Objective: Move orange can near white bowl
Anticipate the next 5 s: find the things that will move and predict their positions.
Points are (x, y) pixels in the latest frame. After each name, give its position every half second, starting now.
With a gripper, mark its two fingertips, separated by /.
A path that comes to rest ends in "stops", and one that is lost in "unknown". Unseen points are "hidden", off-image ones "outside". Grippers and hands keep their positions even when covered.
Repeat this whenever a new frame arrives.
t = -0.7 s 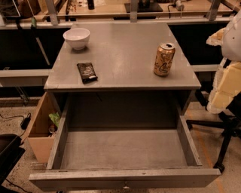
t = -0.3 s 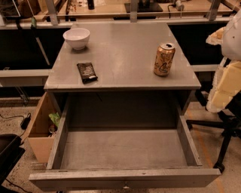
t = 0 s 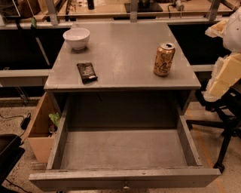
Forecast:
robot gripper: (209, 98)/(207, 33) (203, 83)/(206, 25) (204, 74)/(214, 20) (209, 69)/(226, 20) (208, 68)/(232, 27) (206, 68)/(233, 33) (194, 65)/(217, 35) (177, 59)/(196, 35) (169, 61)/(189, 35) (165, 65)/(187, 38) (160, 68)/(181, 43)

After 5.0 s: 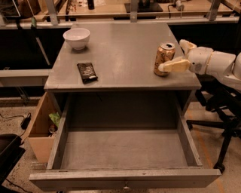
orange can: (164, 60) (164, 58) (164, 57) (163, 56) (156, 43) (130, 16) (119, 9) (115, 14) (111, 18) (110, 23) (105, 28)
robot gripper: (160, 68)/(181, 43) (157, 64)/(172, 49) (156, 61)/(168, 51) (155, 60)/(166, 50) (149, 46)/(159, 38) (122, 17)/(133, 10) (111, 11)/(122, 4) (107, 15)/(117, 9) (104, 20)/(113, 14) (103, 24)/(113, 19) (98, 29)/(107, 23)

